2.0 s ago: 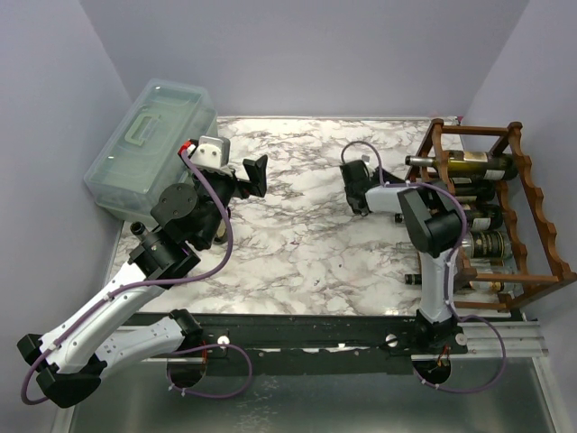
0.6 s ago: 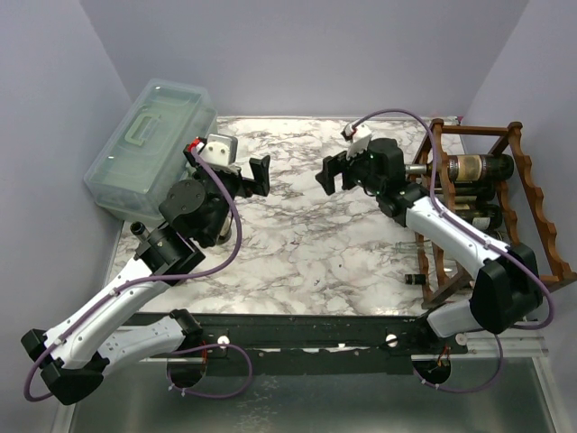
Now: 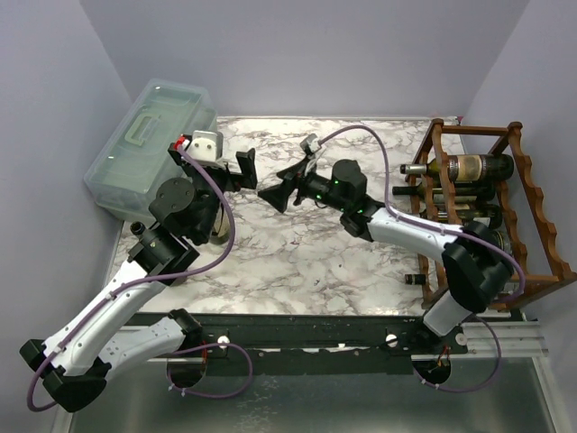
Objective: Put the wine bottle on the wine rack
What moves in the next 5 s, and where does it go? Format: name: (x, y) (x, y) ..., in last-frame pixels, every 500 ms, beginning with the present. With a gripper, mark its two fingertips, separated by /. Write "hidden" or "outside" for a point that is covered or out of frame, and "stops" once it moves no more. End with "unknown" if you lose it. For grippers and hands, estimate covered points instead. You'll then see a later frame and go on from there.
green wine bottle with white label: (215, 217) (215, 217) (213, 216) (211, 223) (250, 215) (300, 214) (339, 212) (373, 199) (389, 190) (402, 185) (416, 186)
robot's left gripper: (209, 142)/(251, 148) (184, 141)/(228, 142) (170, 143)/(214, 140) (171, 142)/(216, 140) (177, 142)/(221, 140) (184, 142)/(227, 141) (187, 143)/(229, 142) (194, 143)/(236, 144) stops
robot's right gripper: (259, 192)/(276, 174) (199, 195)/(217, 174) (186, 187)/(201, 171) (196, 183)/(202, 178) (238, 175)/(245, 171) (288, 178)/(296, 173) (312, 174)/(320, 168) (331, 182)/(336, 175) (339, 177)/(342, 169) (348, 181)/(350, 173) (359, 183)/(360, 174)

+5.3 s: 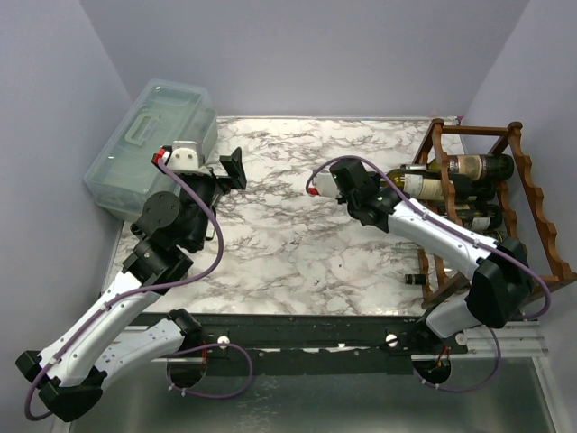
green wine bottle with white label: (424, 186) (441, 193) (454, 195) (462, 194) (466, 195) (469, 196) (471, 196) stops
robot's right gripper: (371, 181)/(372, 173) (385, 190)/(386, 182) (401, 194)/(402, 186) (410, 195)/(411, 187) (412, 194)/(412, 186) (419, 196)/(420, 188) (421, 198)/(421, 190) (422, 199)/(423, 191) (419, 209)/(422, 187) (392, 219)/(398, 189) (327, 236)/(342, 208)

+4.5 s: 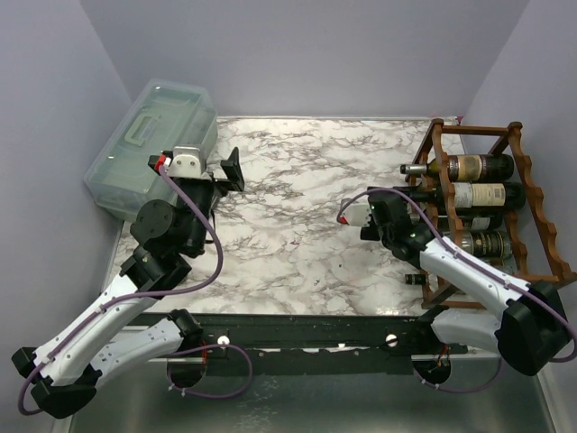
dark wine bottle with brown label: hidden (163, 257) (163, 257) (163, 257) (163, 257) (163, 257) (166, 257) (178, 255) (210, 249) (257, 239) (304, 229)
robot's left gripper: (191, 144)/(236, 147) (193, 142)/(237, 145) (206, 140)/(248, 148) (199, 139)/(242, 149) (173, 136)/(220, 145) (141, 138)/(192, 140) (118, 143)/(171, 141) (120, 144)/(173, 141) (121, 144)/(173, 140) (130, 142)/(180, 138) (135, 141)/(185, 138)
robot's right gripper: (391, 219)/(397, 189) (326, 237)/(341, 208) (264, 247)/(284, 227) (198, 250)/(216, 223) (158, 241)/(176, 210) (136, 255)/(150, 221) (127, 253)/(137, 224) (140, 244)/(144, 234) (193, 218)/(198, 210) (246, 202)/(255, 195) (270, 206)/(276, 198)

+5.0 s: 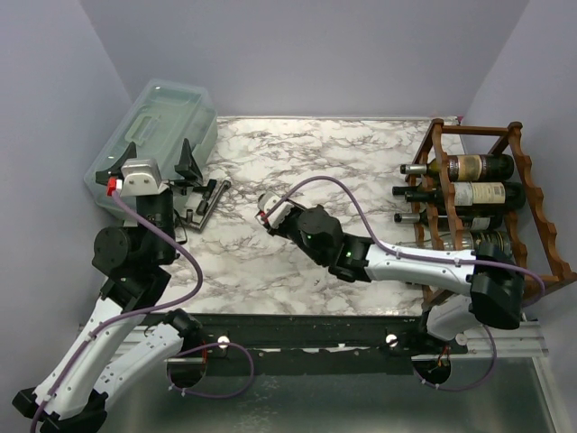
dark wine bottle with brown label: (304, 229) (335, 230) (359, 230) (379, 223) (391, 224) (412, 223) (437, 224) (453, 222) (460, 223) (466, 226) (470, 226)
robot's left gripper: (136, 141)/(186, 138) (142, 141)/(191, 138) (143, 141)/(191, 138) (143, 141)/(191, 138) (144, 141)/(192, 138) (144, 141)/(193, 139) (146, 142)/(194, 139) (148, 142)/(196, 140) stops
robot's right gripper: (270, 207)/(276, 199) (291, 230)/(293, 220) (321, 238)/(320, 228) (337, 229)/(337, 220) (349, 228)/(349, 219) (366, 227)/(366, 217) (388, 225)/(388, 215) (401, 219)/(403, 209) (411, 221)/(412, 211) (415, 222)/(416, 213) (421, 222)/(423, 213)

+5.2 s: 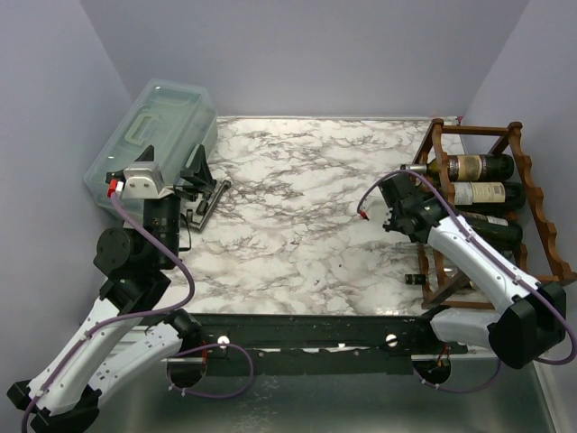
dark wine bottle with brown label: (472, 226) (475, 226) (477, 226) (479, 225) (481, 222) stops
robot's left gripper: (155, 145)/(202, 144) (152, 146)/(199, 146) (154, 147)/(201, 148) (151, 148)/(198, 149) (153, 149)/(201, 150) (152, 149)/(199, 151) (148, 151)/(196, 152) (147, 151)/(194, 152) (148, 151)/(196, 152) (154, 149)/(201, 150) (166, 146)/(213, 148)
robot's right gripper: (422, 222)/(423, 213) (422, 225)/(423, 216) (427, 226)/(429, 216) (427, 225)/(428, 216) (429, 220)/(430, 211) (431, 219)/(433, 209) (435, 213)/(437, 204) (431, 220)/(435, 201) (417, 227)/(420, 202) (401, 229)/(403, 202) (374, 214)/(380, 180)

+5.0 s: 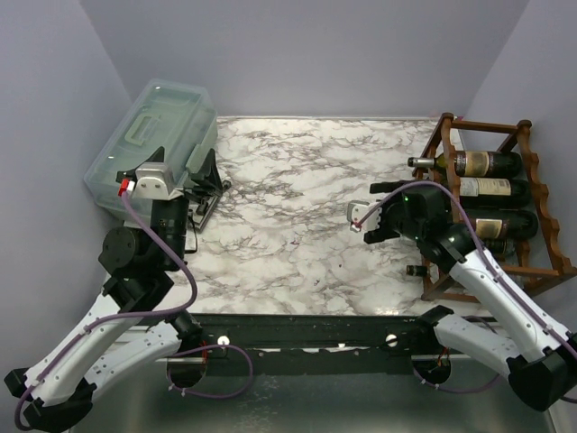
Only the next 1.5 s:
robot's left gripper: (165, 146)/(213, 148) (185, 142)/(231, 146) (143, 133)/(193, 130) (106, 126)/(157, 118)
robot's right gripper: (376, 217)/(381, 184) (367, 164)/(403, 140) (408, 125)/(446, 126) (455, 124)/(493, 131)

